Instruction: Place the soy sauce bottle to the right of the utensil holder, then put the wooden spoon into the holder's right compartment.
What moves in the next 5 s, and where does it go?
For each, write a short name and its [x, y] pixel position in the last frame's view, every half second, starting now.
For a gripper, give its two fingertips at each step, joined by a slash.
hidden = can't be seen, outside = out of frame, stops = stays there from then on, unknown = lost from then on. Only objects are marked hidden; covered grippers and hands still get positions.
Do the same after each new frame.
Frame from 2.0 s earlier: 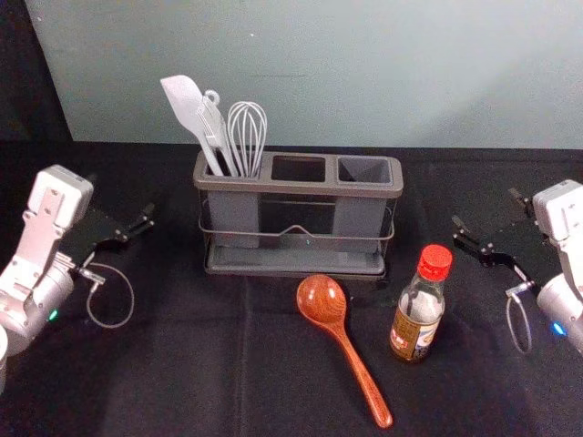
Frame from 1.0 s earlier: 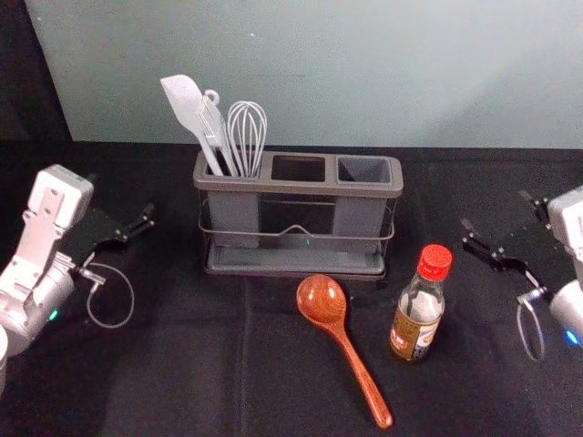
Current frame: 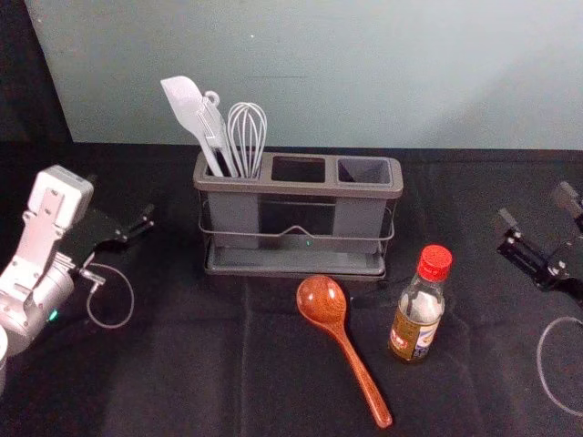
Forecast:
soy sauce bottle with red cap: [420, 306] [420, 306] [420, 306] [422, 302] [423, 299] [440, 282] [465, 255] [463, 232] [445, 210] [429, 207] [423, 209]
robot's right gripper: [496, 218]/[554, 191] [429, 263]/[478, 228] [411, 274]/[458, 239] [397, 272]/[440, 239] [409, 266]/[432, 248] [435, 236]/[454, 221] [480, 211]/[500, 198] [463, 187]/[483, 176] [441, 161]/[461, 152] [423, 162]/[442, 153] [420, 163]/[439, 155]

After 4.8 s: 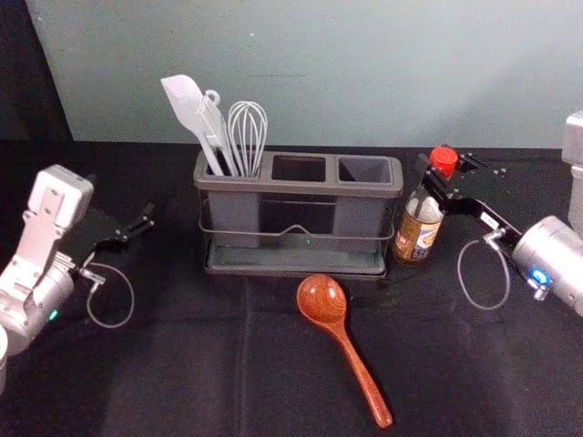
robot's right gripper: [420, 162]/[439, 154] [419, 164]/[438, 155] [414, 165]/[437, 154] [415, 158]/[461, 138] [418, 191]/[470, 160] [362, 265]/[409, 225] [329, 300]/[372, 260] [330, 299]/[373, 259] [327, 319]/[371, 280] [324, 329]/[370, 290] [308, 323]/[353, 287]

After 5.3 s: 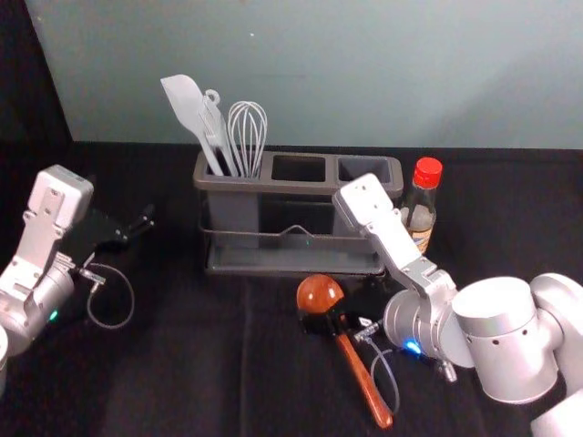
wooden spoon: [343, 341] [344, 339] [344, 339] [342, 340] [342, 340] [342, 339] [350, 332] [363, 320] [375, 307] [385, 292] [394, 263]
robot's right gripper: [302, 318]/[348, 286] [294, 318]/[339, 287] [293, 318]/[338, 286] [293, 317]/[338, 285] [294, 318]/[339, 286] [294, 316]/[333, 289] [302, 306]/[340, 279] [312, 298]/[350, 268] [330, 264]/[371, 229] [339, 256]/[381, 222] [347, 238]/[390, 204]

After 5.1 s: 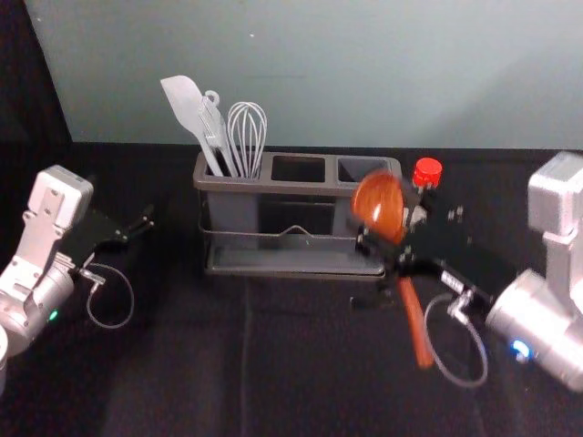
wooden spoon: [395, 256] [385, 198] [375, 141] [369, 97] [354, 66] [343, 66] [343, 94] [344, 117] [349, 133] [352, 138] [351, 156]
robot's right gripper: [350, 217]/[395, 183] [332, 155]/[376, 115] [330, 103]/[376, 64] [323, 67]/[369, 28] [308, 36]/outside [298, 38]/outside [300, 67]/[343, 30] [300, 90]/[342, 54] [307, 107]/[348, 72] [309, 110]/[350, 75] [312, 111]/[360, 72]

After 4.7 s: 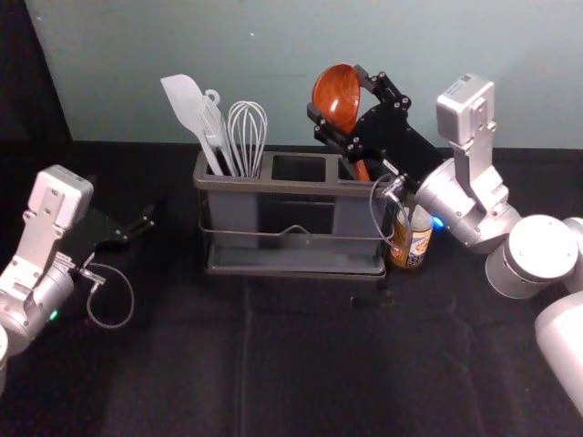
wooden spoon: [353, 138] [350, 168] stops
robot's right gripper: [310, 110]/[351, 76] [313, 109]/[363, 70] [323, 119]/[376, 81] [341, 169]/[395, 132] [361, 249]/[411, 213] [461, 231]/[517, 209] [467, 201]/[521, 185] [446, 193]/[499, 175] stops

